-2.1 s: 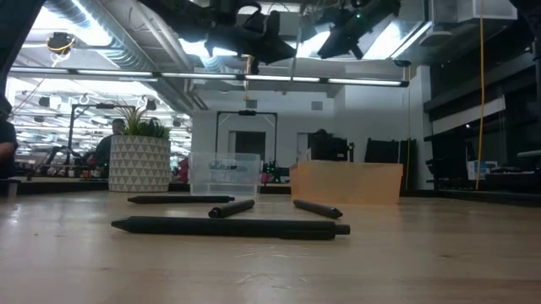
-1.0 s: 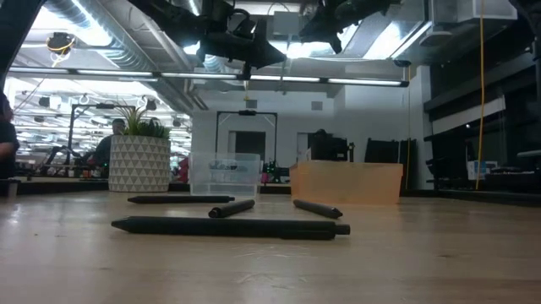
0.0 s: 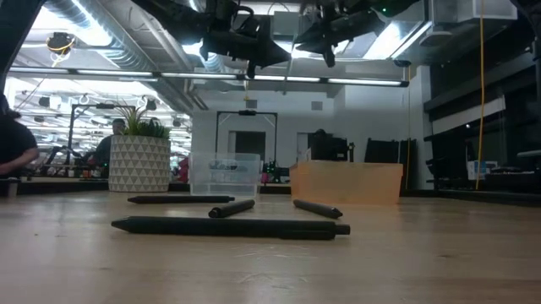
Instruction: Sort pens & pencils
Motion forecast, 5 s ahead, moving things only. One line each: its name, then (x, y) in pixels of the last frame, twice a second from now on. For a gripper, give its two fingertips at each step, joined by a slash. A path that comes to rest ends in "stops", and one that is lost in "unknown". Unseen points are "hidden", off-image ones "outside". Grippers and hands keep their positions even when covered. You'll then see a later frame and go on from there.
light mint pencil: (292, 54) (292, 55) (293, 55) (295, 53) (301, 55) (324, 72) (354, 89) (353, 108) (344, 122) (342, 138) (342, 155)
robot's left gripper: (292, 56)/(292, 55) (294, 54)/(294, 54) (295, 54)/(296, 53) (296, 53)/(297, 52) (298, 53)/(299, 52) (294, 63)/(294, 62) (291, 68)/(291, 67) (291, 74)/(291, 74) (272, 78)/(272, 78) (256, 58)/(256, 57) (255, 59)/(256, 59)
robot's right gripper: (294, 42)/(295, 48) (294, 42)/(295, 48) (295, 44)/(295, 48) (295, 45)/(295, 47) (297, 50)/(297, 51) (318, 72)/(318, 73) (338, 81)/(339, 82) (327, 107)/(328, 107) (323, 118)/(323, 119) (322, 140)/(322, 141) (320, 151)/(320, 152)

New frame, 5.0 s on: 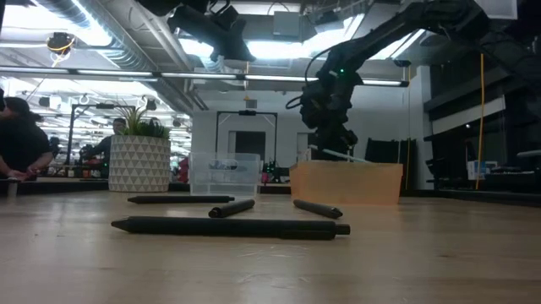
robot's left gripper: (255, 59)/(256, 59) (255, 59)/(256, 59) (255, 59)/(256, 59) (255, 60)/(255, 60) (249, 68)/(249, 68) (235, 66)/(236, 65) (221, 66)/(222, 65) (209, 91)/(210, 90) (182, 129)/(182, 128) (194, 143)/(198, 138) (190, 185)/(192, 182)
robot's right gripper: (320, 151)/(320, 152) (319, 151)/(320, 152) (317, 155)/(318, 156) (313, 154)/(316, 158) (316, 123)/(319, 127) (315, 68)/(316, 71) (357, 93)/(357, 95) (364, 23)/(365, 25) (357, 9)/(358, 11) stops

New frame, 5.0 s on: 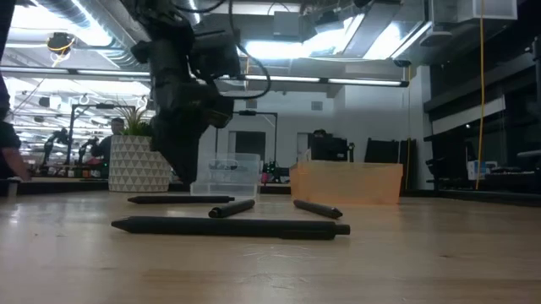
black pen: (181, 199) (181, 199) (181, 199) (181, 199) (182, 199) (191, 182) (201, 150) (210, 117) (232, 116) (231, 128) (224, 141)
robot's left gripper: (190, 185)/(192, 182) (187, 189)/(189, 188) (181, 202)/(184, 201) (181, 206)/(183, 204) (181, 206)/(182, 206) (200, 186)/(201, 185) (200, 149)/(201, 148) (204, 118)/(205, 117) (236, 113)/(237, 112) (230, 136)/(232, 135) (223, 141)/(225, 141)

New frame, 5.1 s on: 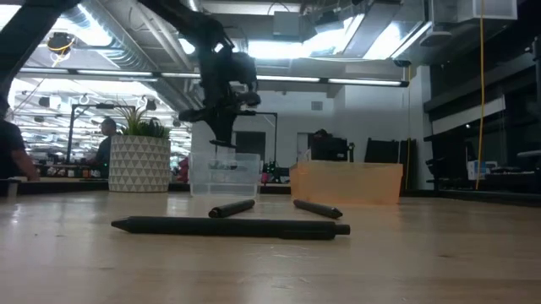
black pen: (222, 144) (224, 156) (226, 176) (227, 190) stops
robot's left gripper: (225, 146)/(227, 146) (229, 157)/(230, 157) (232, 160)/(234, 159) (238, 159)/(244, 157) (229, 120)/(234, 118) (236, 96)/(242, 91) (250, 142)/(261, 139) (260, 151)/(273, 148) (247, 176)/(261, 174) (236, 185)/(252, 184) (240, 201)/(256, 200)
robot's right gripper: (353, 4)/(353, 5) (353, 4)/(353, 5) (353, 3)/(353, 5) (353, 4)/(354, 5) (355, 13)/(355, 14) (355, 27)/(356, 28) (357, 32)/(358, 33) (364, 40)/(365, 40) stops

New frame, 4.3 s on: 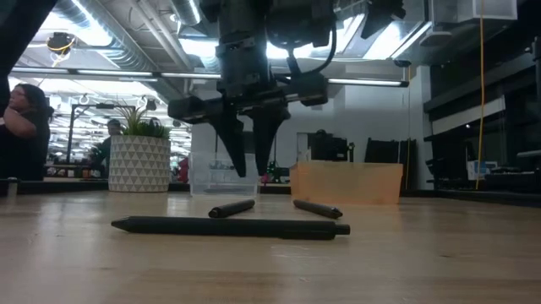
black pen: (232, 209) (231, 209) (231, 209) (230, 209) (229, 209) (229, 209) (229, 209) (229, 209) (229, 209) (228, 209) (225, 182)
robot's left gripper: (245, 176)/(260, 175) (244, 194)/(259, 192) (239, 203)/(255, 201) (239, 201)/(255, 199) (249, 194)/(265, 191) (237, 194)/(252, 192) (238, 193)/(253, 191) (235, 198)/(250, 197) (236, 210)/(251, 208) (238, 211)/(240, 210) (247, 202)/(249, 201)

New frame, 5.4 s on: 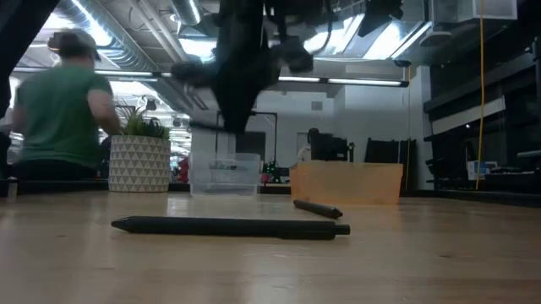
black pen: (221, 129) (224, 81) (224, 105) (218, 132) (226, 148) (230, 155) (229, 164) (227, 176) (225, 188) stops
robot's left gripper: (233, 135)/(235, 135) (234, 87)/(235, 87) (230, 108)/(231, 108) (222, 129)/(223, 129) (233, 152)/(234, 152) (234, 152)/(235, 152) (232, 152)/(237, 152) (241, 125)/(246, 124) (267, 97)/(273, 95) (272, 78)/(280, 75) (220, 131)/(223, 130)

